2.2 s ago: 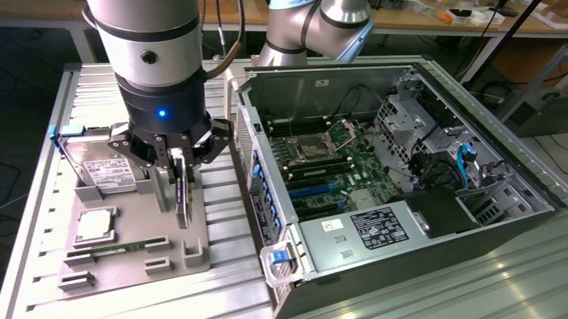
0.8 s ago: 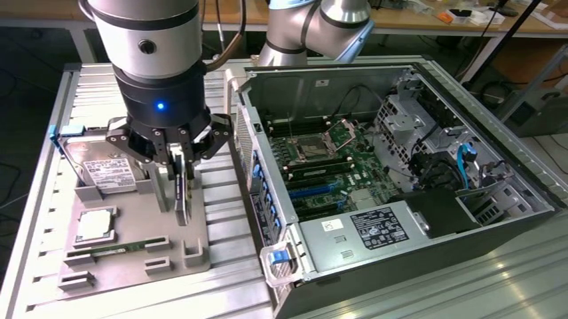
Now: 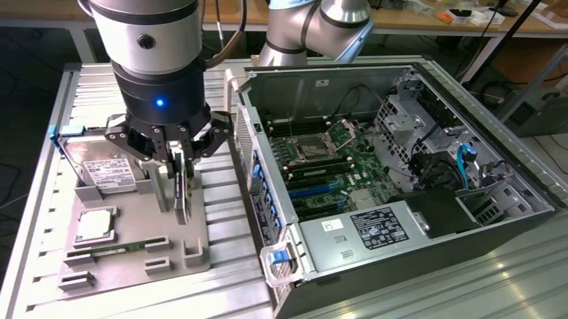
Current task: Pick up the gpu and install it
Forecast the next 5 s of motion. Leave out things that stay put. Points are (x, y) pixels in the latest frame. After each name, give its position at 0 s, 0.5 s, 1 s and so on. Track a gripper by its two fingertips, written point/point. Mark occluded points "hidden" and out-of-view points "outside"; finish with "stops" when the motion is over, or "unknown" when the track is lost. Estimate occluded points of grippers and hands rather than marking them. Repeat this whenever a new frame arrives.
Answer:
graphics card: (182, 185) (181, 183) (181, 182) (181, 180) (180, 178) (180, 177) (180, 175) stops
gripper: (188, 170)/(175, 171) (188, 170)/(175, 171) (188, 169)/(175, 170) (188, 166)/(174, 167) (187, 163)/(173, 164) (187, 160)/(173, 161) stops

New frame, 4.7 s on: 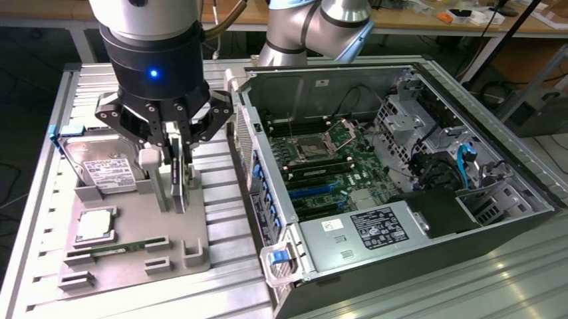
graphics card: (179, 172) (179, 171) (179, 171) (179, 170) (179, 169) (179, 168) (178, 166) (178, 165) (177, 163) (177, 160) (176, 157)
gripper: (186, 157)/(172, 158) (186, 156)/(172, 157) (186, 156)/(172, 156) (186, 155)/(172, 156) (186, 154)/(171, 155) (186, 154)/(171, 155) (186, 153)/(171, 154) (185, 150)/(171, 151) (185, 147)/(170, 148) (184, 144)/(169, 145) (184, 141)/(168, 142)

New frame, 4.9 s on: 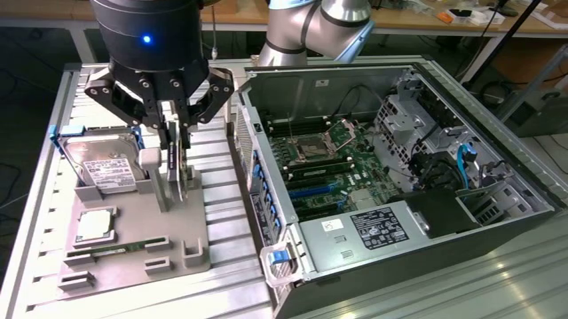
graphics card: (177, 158) (176, 154) (176, 151) (175, 148) (175, 144) (174, 141) (174, 139) (174, 138) stops
gripper: (184, 141)/(169, 142) (183, 137)/(168, 138) (183, 132)/(167, 133) (182, 130)/(166, 131) (182, 129)/(166, 130) (181, 125)/(165, 126) (181, 122)/(164, 123) stops

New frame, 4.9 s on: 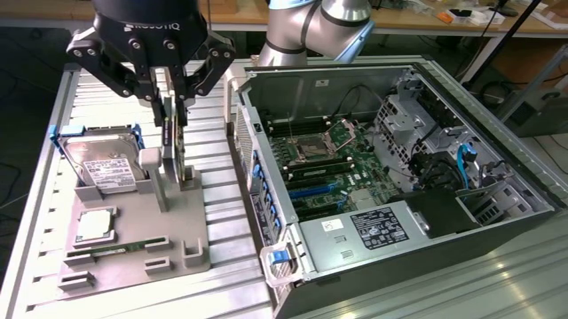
graphics card: (173, 135) (173, 133) (172, 131) (172, 130) (172, 129) (172, 128) (171, 127) stops

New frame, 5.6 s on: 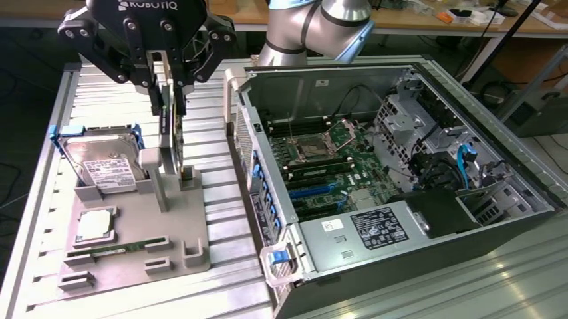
graphics card: (170, 122) (170, 122) (173, 122) (177, 121) (188, 119) (195, 119) (205, 118) (212, 117) (217, 116) (222, 116) (226, 115)
gripper: (179, 108)/(161, 108) (179, 108)/(161, 108) (179, 108)/(161, 108) (186, 107)/(169, 108) (195, 107)/(178, 107) (203, 106)/(186, 106) (212, 105)/(195, 106) (219, 105)/(203, 105) (224, 104)/(208, 105) (228, 104)/(211, 105) (232, 104)/(216, 104)

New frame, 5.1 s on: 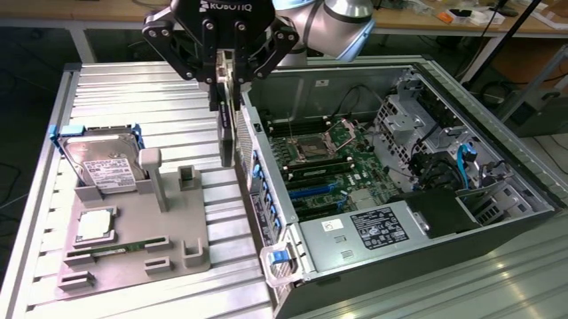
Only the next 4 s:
graphics card: (227, 115) (232, 115) (237, 114) (243, 113) (251, 113) (258, 112) (265, 111) (271, 111) (278, 110)
gripper: (233, 104)/(217, 104) (238, 103)/(222, 104) (243, 103)/(227, 103) (248, 103)/(232, 103) (254, 102)/(239, 103) (262, 102)/(247, 102) (268, 101)/(253, 101) (274, 101)/(259, 101) (279, 100)/(265, 101)

